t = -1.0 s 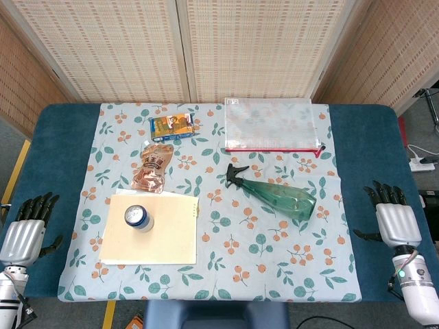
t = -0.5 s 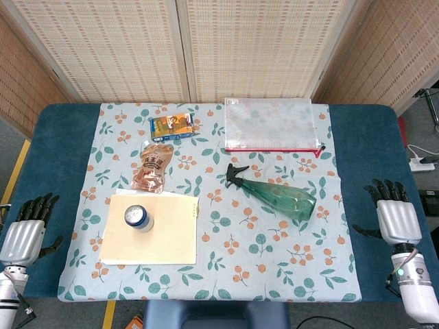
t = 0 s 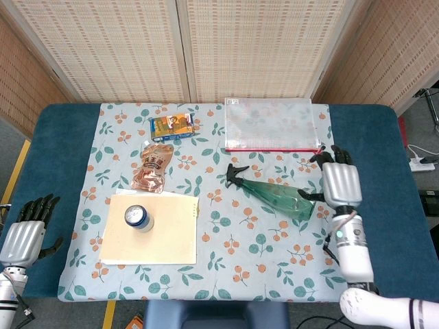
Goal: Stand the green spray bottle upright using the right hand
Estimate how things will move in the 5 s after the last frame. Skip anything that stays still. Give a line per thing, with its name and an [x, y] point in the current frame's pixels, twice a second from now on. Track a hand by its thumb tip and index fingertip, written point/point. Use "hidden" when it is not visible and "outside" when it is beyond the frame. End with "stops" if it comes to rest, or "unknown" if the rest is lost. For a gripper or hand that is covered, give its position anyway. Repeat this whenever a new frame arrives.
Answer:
green spray bottle: [277, 196] [277, 196] [277, 196] [277, 196] [278, 195] [278, 197] [275, 195] [251, 179] [238, 175] [250, 187] [249, 192]
right robot hand: [298, 191]/[310, 160] [258, 186]/[268, 153] [256, 186]/[265, 164] [254, 188]/[261, 166] [255, 188]/[263, 170] [254, 190]/[261, 173] [251, 187]/[258, 171] [231, 182]/[241, 160] [224, 179]/[235, 160] [241, 191]/[250, 169] [239, 195]/[248, 174]

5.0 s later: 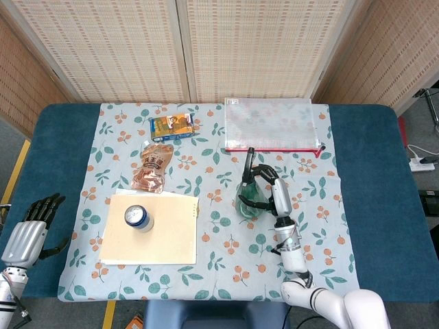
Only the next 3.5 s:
green spray bottle: [249, 192] [252, 196] [253, 196] [257, 193] [257, 194] [260, 192] stops
right robot hand: [239, 195]/[248, 174] [240, 202]/[248, 180] [240, 204]/[248, 181] [242, 207]/[249, 178] [248, 206]/[258, 171] [261, 212]/[271, 171] [277, 225]/[282, 181] [316, 231]/[313, 184]

